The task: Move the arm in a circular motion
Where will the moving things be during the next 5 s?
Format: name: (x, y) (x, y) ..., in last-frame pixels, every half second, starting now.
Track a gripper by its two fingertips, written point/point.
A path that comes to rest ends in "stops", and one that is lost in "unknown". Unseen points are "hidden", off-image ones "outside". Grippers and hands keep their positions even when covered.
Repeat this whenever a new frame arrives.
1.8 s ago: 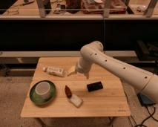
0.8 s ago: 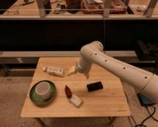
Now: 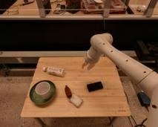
robot's right gripper: (89, 69)/(80, 67) (94, 68)/(85, 66) (102, 67)/(93, 65) (104, 71)/(95, 69) (105, 71)/(96, 70) (105, 75)/(96, 73) (105, 76)/(96, 76) (100, 80)/(91, 79) (95, 82)/(85, 83) (92, 81)/(83, 84) (85, 83)/(76, 87)

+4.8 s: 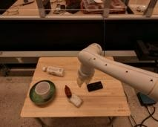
robot's right gripper: (87, 83)/(78, 87) (86, 81)/(77, 86) (93, 79)/(85, 84) (86, 81)/(78, 88) (88, 79)/(81, 85) (90, 79)/(83, 86) (83, 77)/(79, 81) (77, 69)/(73, 72) (84, 63)/(74, 70) (91, 63)/(79, 70) (103, 65)/(90, 71)

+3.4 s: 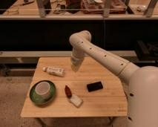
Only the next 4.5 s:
robot's right gripper: (77, 70)/(74, 73) (82, 63)/(73, 70) (89, 63)/(78, 70) (100, 65)/(88, 71) (117, 69)/(102, 71) (128, 78)/(112, 75) (122, 80)/(112, 79) (118, 81)/(107, 81) (114, 84)/(104, 86) (102, 89)/(92, 92)

